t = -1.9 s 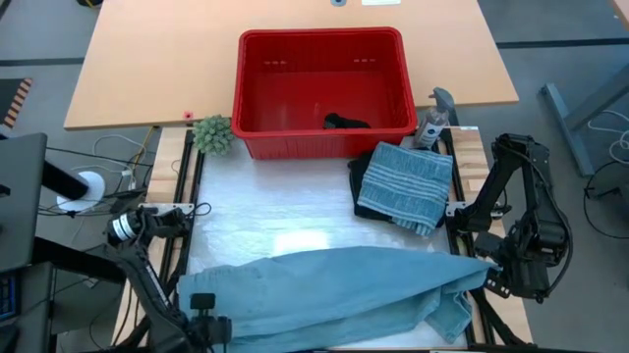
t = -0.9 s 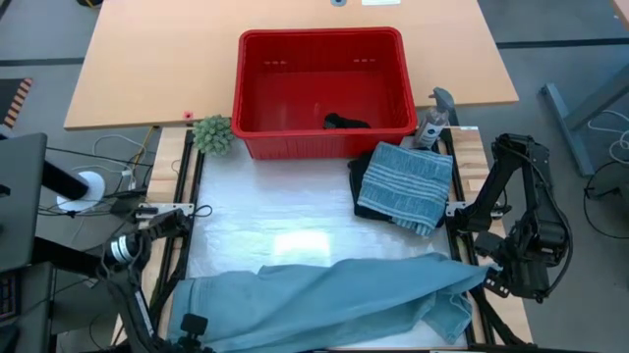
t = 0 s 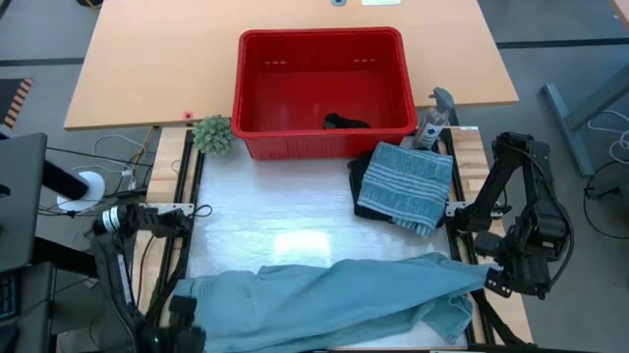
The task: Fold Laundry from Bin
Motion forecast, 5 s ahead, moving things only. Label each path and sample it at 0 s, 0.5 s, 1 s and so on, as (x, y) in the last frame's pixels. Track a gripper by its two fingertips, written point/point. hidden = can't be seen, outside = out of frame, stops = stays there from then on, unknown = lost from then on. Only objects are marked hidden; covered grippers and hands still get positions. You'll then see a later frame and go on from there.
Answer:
light blue pants: (329, 307) (329, 307) (329, 307) (333, 288) (337, 269) (339, 261) (339, 261) (339, 262) stops
robot's left gripper: (197, 330)/(193, 346) (230, 335)/(231, 339) (223, 332)/(223, 332) (241, 292)/(241, 292) (226, 245)/(226, 245) (220, 236)/(220, 236) (221, 235)/(221, 235) (222, 235)/(222, 235) (222, 235)/(222, 235) (220, 239)/(220, 239) (218, 244)/(218, 244)
robot's right gripper: (497, 282)/(506, 264) (490, 279)/(499, 263) (489, 278)/(498, 261) (433, 247)/(439, 231) (397, 258)/(398, 237) (388, 292)/(381, 272) (393, 299)/(388, 278) (390, 282)/(390, 280) (382, 307)/(382, 306) (388, 312)/(386, 307) (396, 318)/(391, 301)

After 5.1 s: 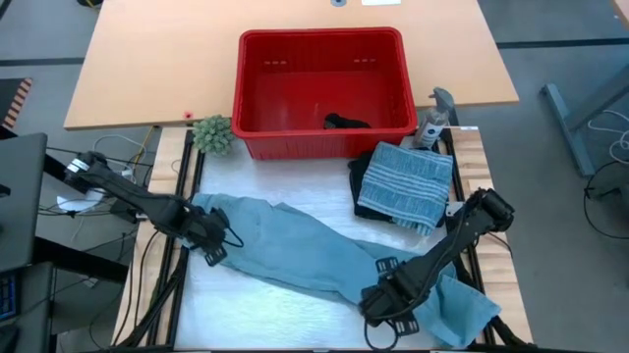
robot's left gripper: (220, 244)/(220, 244) (263, 247)/(263, 247) (283, 287)/(283, 287) (286, 283)/(286, 283) (282, 283)/(282, 283) stops
robot's right gripper: (396, 309)/(391, 292) (385, 291)/(384, 279) (402, 254)/(405, 243) (397, 261)/(399, 251) (410, 278)/(410, 267) (413, 284)/(413, 269) (418, 292)/(417, 281) (416, 282)/(416, 282) (425, 257)/(425, 257) (446, 261)/(446, 261) (444, 265)/(449, 258)

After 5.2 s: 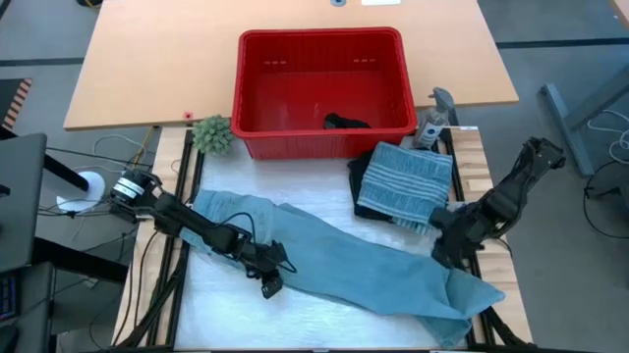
robot's left gripper: (284, 284)/(284, 284) (297, 243)/(297, 243) (311, 252)/(311, 252) (301, 260)/(301, 260) (297, 256)/(297, 256) (295, 255)/(295, 255) (302, 243)/(302, 243) (299, 229)/(299, 229) (297, 237)/(297, 237) stops
robot's right gripper: (433, 253)/(437, 245) (377, 243)/(377, 243) (358, 253)/(358, 253) (365, 254)/(365, 254) (382, 264)/(382, 263) (413, 292)/(412, 285) (450, 295)/(447, 280) (456, 309)/(452, 292) (457, 292)/(457, 291) (415, 264)/(415, 263) (386, 239)/(386, 238)

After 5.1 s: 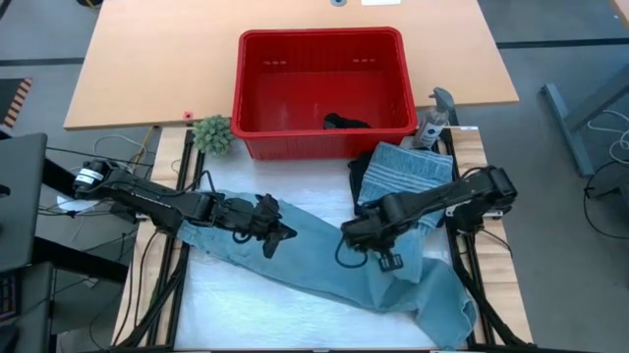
robot's left gripper: (298, 233)/(298, 233) (307, 213)/(308, 216) (352, 215)/(354, 223) (373, 225)/(373, 234) (371, 231)/(372, 239) (372, 240)/(372, 240) (338, 206)/(338, 206) (304, 225)/(304, 225) (284, 247)/(284, 247) (296, 246)/(296, 246) (294, 246)/(294, 246)
robot's right gripper: (378, 244)/(378, 243) (375, 264)/(372, 247) (419, 258)/(418, 242) (426, 278)/(425, 261) (423, 285)/(422, 267) (423, 285)/(422, 266) (413, 269)/(414, 251) (396, 264)/(400, 247) (373, 265)/(378, 250) (358, 278)/(363, 265) (357, 273)/(362, 262)

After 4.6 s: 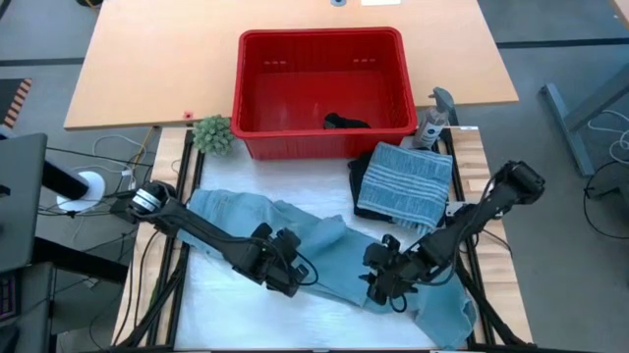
robot's left gripper: (296, 245)/(296, 245) (294, 246)/(294, 246) (301, 246)/(301, 246) (276, 240)/(277, 241) (265, 266)/(265, 267) (277, 258)/(282, 267) (278, 211)/(285, 221) (295, 199)/(297, 213) (301, 204)/(299, 217) (295, 215)/(294, 220) (286, 216)/(286, 216)
robot's right gripper: (360, 278)/(364, 265) (358, 271)/(363, 260) (364, 277)/(368, 268) (364, 279)/(367, 272) (365, 279)/(368, 273) (366, 278)/(369, 272) (372, 280)/(374, 273) stops

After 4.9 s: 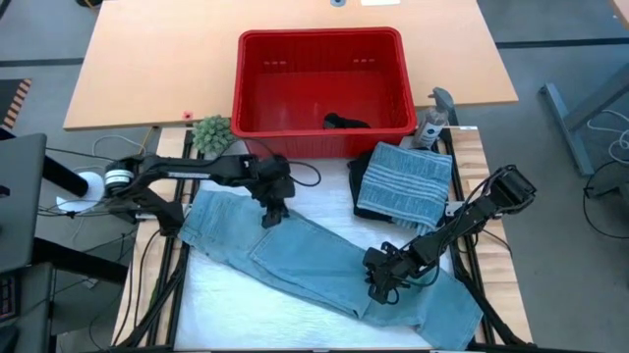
robot's left gripper: (290, 215)/(290, 216) (277, 211)/(277, 212) (266, 225)/(268, 236) (262, 252)/(261, 264) (258, 252)/(257, 261) (260, 261)/(260, 261) (278, 249)/(278, 249) (278, 245)/(278, 245) stops
robot's right gripper: (371, 282)/(373, 276) (371, 282)/(373, 275) (371, 282)/(373, 275) (370, 282)/(373, 275) (370, 282)/(373, 275) (369, 283)/(372, 276) (360, 283)/(360, 276) (342, 310)/(342, 309) (366, 336)/(366, 336) (353, 303)/(353, 303) (361, 319)/(361, 318)

